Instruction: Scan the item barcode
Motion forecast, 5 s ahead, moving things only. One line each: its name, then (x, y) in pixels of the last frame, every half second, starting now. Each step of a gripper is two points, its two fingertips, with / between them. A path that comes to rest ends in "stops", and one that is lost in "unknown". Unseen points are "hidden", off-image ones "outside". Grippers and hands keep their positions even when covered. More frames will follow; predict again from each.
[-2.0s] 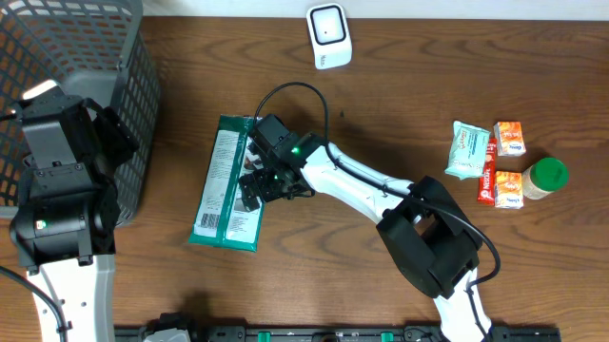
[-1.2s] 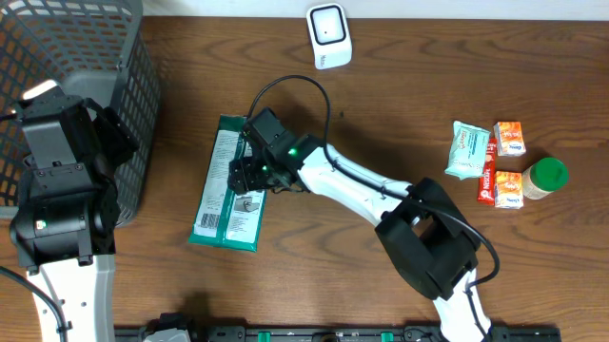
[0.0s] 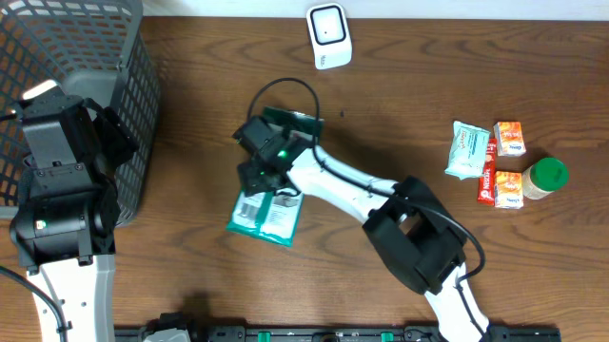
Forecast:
green and white flat packet: (276, 176) (291, 175) (305, 175) (307, 175) (301, 176) (289, 177) (279, 177) (284, 180) (299, 182) (307, 180) (304, 180)
robot's right gripper: (243, 185)/(270, 179) (276, 171)/(306, 165) (302, 134)/(346, 133) (304, 154)/(346, 160) (298, 161)/(337, 174) (285, 172)/(320, 183) (291, 177)/(309, 182) (304, 182)/(304, 182) (325, 184)/(325, 184) (333, 179)/(335, 179) (318, 178)/(336, 181)

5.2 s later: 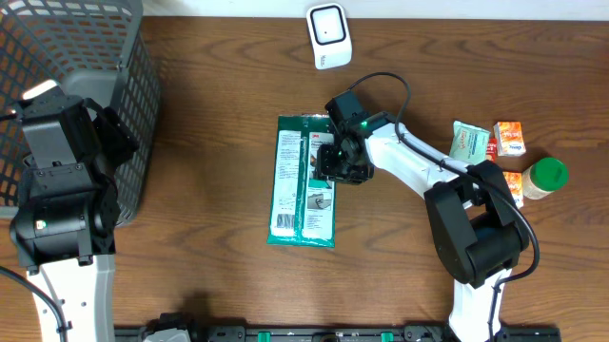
green and white flat packet: (304, 181) (304, 181) (304, 181) (304, 181) (304, 181) (304, 181) (304, 181) (304, 181) (295, 183) (283, 186) (281, 187)
robot's left gripper: (58, 145)/(106, 119) (58, 145)/(106, 119) (58, 145)/(106, 119) (58, 145)/(106, 119) (78, 140)/(125, 115) (197, 134)/(202, 132) (246, 142)/(248, 142) (266, 166)/(268, 166) stops
robot's right gripper: (316, 177)/(336, 180) (316, 177)/(336, 180) (313, 177)/(336, 181) (309, 177)/(336, 181) (308, 179)/(337, 183) (308, 179)/(337, 184) (314, 178)/(340, 184) (311, 177)/(338, 181) (296, 181)/(317, 181) (292, 191)/(305, 191) (285, 193)/(285, 193)

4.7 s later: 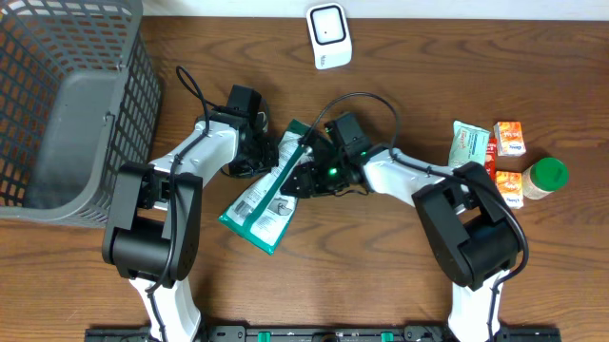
green and white flat packet: (280, 186) (282, 188) (311, 178) (322, 171) (332, 154) (331, 103) (307, 60) (342, 10) (339, 5) (317, 14) (316, 18)
robot's left gripper: (269, 168)/(271, 168) (269, 167)/(270, 167) (217, 125)/(236, 118) (146, 121)/(180, 105) (144, 137)/(183, 118) stops
robot's right gripper: (282, 192)/(295, 192) (290, 195)/(290, 195) (315, 184)/(315, 184) (333, 185)/(333, 185) (336, 165)/(336, 165) (339, 124)/(339, 124) (308, 75)/(308, 75) outside outside (323, 23)/(323, 23) (316, 30)/(316, 30)

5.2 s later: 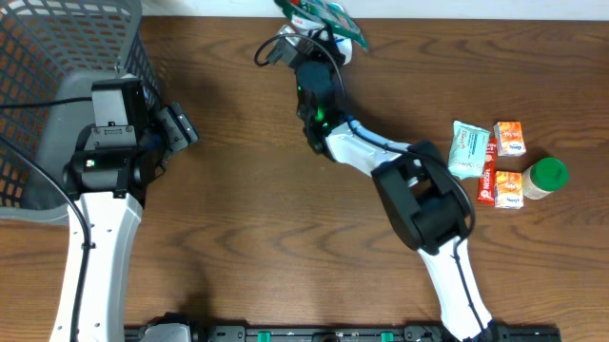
green and white flat packet: (323, 17) hidden (439, 102) (446, 142) (437, 149) (433, 155) stops
robot's right gripper: (326, 25)/(326, 25) (384, 26)/(384, 26) (442, 118)/(442, 118) (446, 150)/(453, 150) (430, 152)/(473, 151) (430, 151)/(473, 151) (430, 151)/(473, 151) (433, 147)/(477, 146) (457, 134)/(512, 131) (467, 95)/(538, 86) (498, 168)/(595, 146)

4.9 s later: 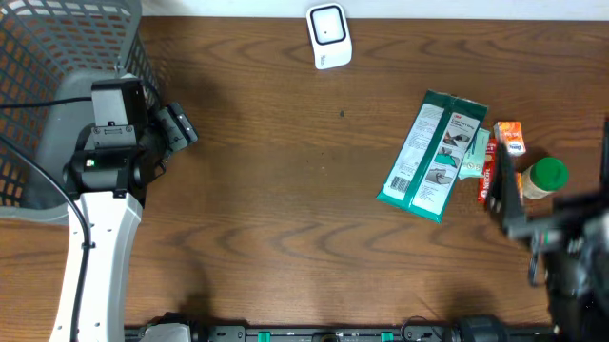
robot's left gripper: (144, 137)/(183, 118) (144, 137)/(183, 118) (144, 137)/(183, 118) (144, 137)/(183, 118) (144, 137)/(183, 118) (144, 137)/(183, 118) (144, 137)/(183, 118) (141, 136)/(181, 117) (103, 141)/(149, 118) (36, 208)/(89, 182) (30, 285)/(85, 265)
robot's right gripper: (502, 142)/(600, 119) (457, 203)/(537, 186) (433, 192)/(497, 177) (415, 204)/(466, 187) stops

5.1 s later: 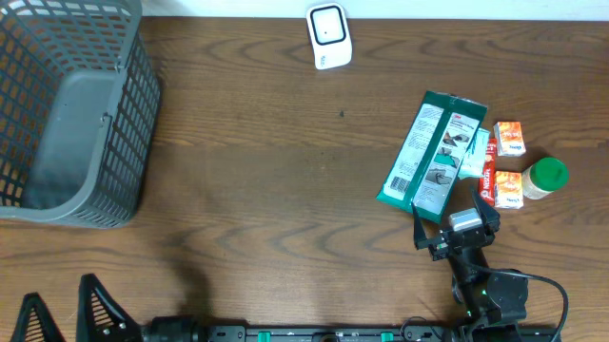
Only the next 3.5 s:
robot's left gripper: (35, 286)/(89, 267) (47, 209)/(96, 198) (120, 191)/(156, 177) (136, 203)/(173, 188) stops

